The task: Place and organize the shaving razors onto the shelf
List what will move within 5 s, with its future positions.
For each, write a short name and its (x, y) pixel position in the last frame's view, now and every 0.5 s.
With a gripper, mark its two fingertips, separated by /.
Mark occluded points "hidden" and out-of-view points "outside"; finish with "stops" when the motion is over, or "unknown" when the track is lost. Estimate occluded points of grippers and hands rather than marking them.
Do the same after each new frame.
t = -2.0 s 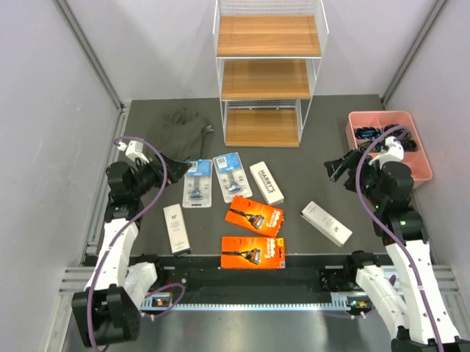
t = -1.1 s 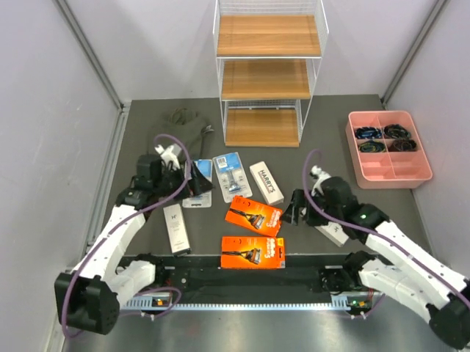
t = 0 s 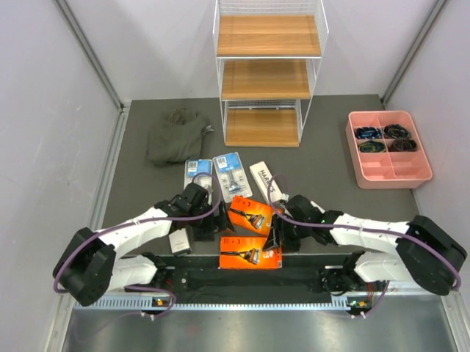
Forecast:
orange razor box: (250, 252) (253, 255) (263, 234) (273, 212) (282, 192) (274, 187) (268, 184) (267, 186) (273, 190) (276, 195) (273, 191)
robot's left gripper: (215, 239)/(235, 232) (223, 247)/(242, 241) (225, 250)/(243, 243) (218, 226)/(239, 221) (222, 195)/(242, 188) (251, 194)/(262, 190) (259, 188)/(263, 187) (260, 185)/(262, 186) (273, 192)/(275, 192) (273, 192)/(277, 192) (205, 173)/(228, 169)
robot's right gripper: (264, 249)/(274, 251) (266, 261)/(276, 264) (266, 259)/(273, 262) (276, 243)/(277, 243) (293, 206)/(294, 207) (288, 195)/(289, 196) (275, 202)/(276, 203) (276, 205)/(280, 209) (282, 209)/(284, 211) (286, 212)/(286, 212) (288, 215)/(289, 215)

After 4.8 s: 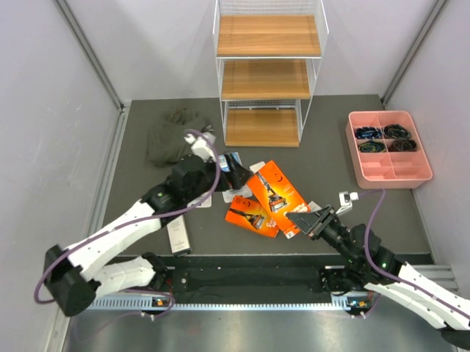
orange razor box: (278, 198) (263, 175) (249, 152) (234, 107) (233, 56) (242, 31) (251, 21) (250, 25) (247, 31) (246, 34) (245, 37)
robot's left gripper: (232, 175)/(252, 173) (177, 182)/(203, 175) (180, 184)/(206, 181) (187, 172)/(215, 170) (200, 143)/(230, 144) (205, 134)/(235, 136) (200, 131)/(230, 133) (189, 128)/(220, 129) (184, 128)/(216, 128) (183, 132)/(214, 133) (183, 136)/(214, 137)
robot's right gripper: (288, 214)/(288, 214) (288, 214)/(289, 215) (266, 186)/(268, 186) (248, 119)/(249, 120) (250, 73)/(252, 75) (252, 46)/(252, 48) (256, 42)/(257, 44) (251, 46)/(252, 48) (248, 46)/(249, 52) (241, 42)/(244, 57) (237, 51)/(239, 60)

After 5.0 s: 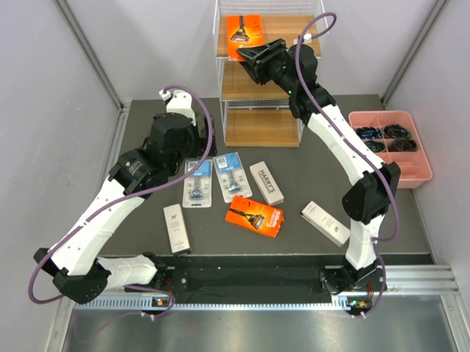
robot's left gripper: (183, 136)/(214, 137) (183, 138)/(214, 139) (183, 139)/(213, 140) (182, 140)/(213, 142) (181, 142)/(211, 143) (183, 144)/(213, 145) (187, 145)/(217, 146) (195, 161)/(223, 161) (208, 184)/(233, 182) (216, 193)/(239, 189) (219, 201)/(241, 196)
robot's right gripper: (237, 52)/(239, 60) (235, 54)/(236, 58) (235, 47)/(236, 51) (237, 45)/(237, 50) (234, 42)/(238, 62) (236, 44)/(241, 66) (250, 63)/(259, 80) (268, 132)/(286, 140) (283, 191)/(302, 197) (283, 207)/(300, 213) (280, 224)/(292, 231)

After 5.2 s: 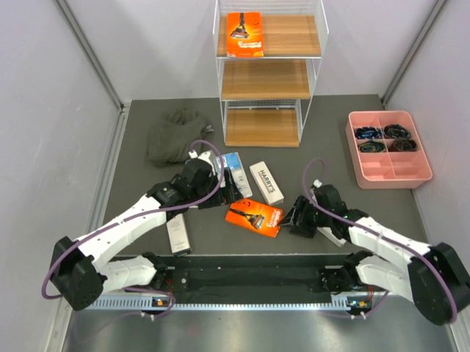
orange razor box: (254, 216) (253, 217) (255, 211) (266, 195) (280, 183) (277, 181) (274, 181) (263, 175) (250, 166) (255, 167) (255, 169)
robot's left gripper: (220, 202)/(242, 197) (219, 205)/(241, 200) (219, 205)/(241, 200) (222, 196)/(244, 191) (241, 194)/(257, 189) (252, 192)/(266, 187) (258, 186)/(269, 181) (263, 180)/(266, 179) (242, 166)/(244, 163) (249, 166)/(249, 163) (249, 168)/(248, 164)
robot's right gripper: (279, 224)/(289, 230) (274, 224)/(275, 226) (277, 223)/(277, 223) (286, 209)/(286, 209) (297, 205)/(297, 205) (293, 203)/(293, 203) (289, 203)/(289, 204) (285, 202)/(286, 204) (279, 192)/(284, 205) (266, 193)/(271, 201) (264, 191)/(268, 196)

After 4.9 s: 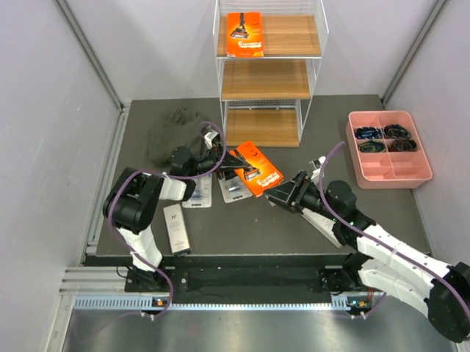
orange razor box: (255, 169) (255, 168) (254, 171) (255, 171) (260, 171) (261, 173) (258, 155) (249, 103) (269, 44) (280, 24) (282, 27)
robot's left gripper: (249, 168)/(248, 164) (249, 167)/(248, 164) (248, 170)/(247, 166) (248, 174)/(246, 163) (226, 162)/(239, 155) (191, 176)/(213, 172) (185, 175)/(208, 172) (186, 179)/(209, 176) (189, 179)/(212, 177) (193, 180)/(215, 177) (194, 179)/(216, 176)
robot's right gripper: (264, 191)/(269, 197) (268, 189)/(271, 194) (262, 188)/(263, 190) (262, 189)/(263, 190) (268, 189)/(269, 191) (271, 193)/(272, 194) (267, 178)/(268, 180) (258, 129)/(259, 131) (273, 69)/(274, 71) (283, 40)/(284, 43) (283, 48)/(283, 52)

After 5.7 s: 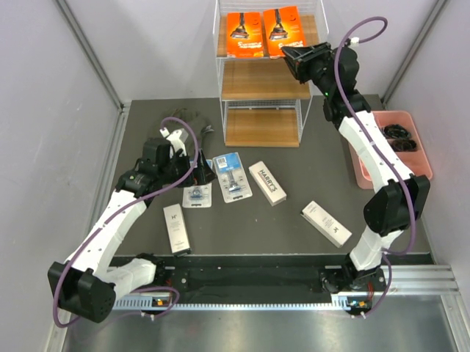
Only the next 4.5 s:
robot's left gripper: (195, 179)/(216, 176) (195, 180)/(216, 177) (194, 179)/(216, 177) (196, 181)/(216, 179) (196, 183)/(217, 181) (196, 187)/(217, 184) (196, 192)/(217, 189) (194, 187)/(215, 183) (194, 184)/(211, 181) (192, 186)/(206, 183)
robot's right gripper: (283, 50)/(284, 54) (279, 47)/(279, 51) (274, 40)/(277, 55) (269, 48)/(276, 70) (275, 51)/(282, 71) (273, 114)/(288, 127) (267, 187)/(288, 194) (271, 195)/(291, 201) (272, 199)/(293, 204) (274, 204)/(295, 209)

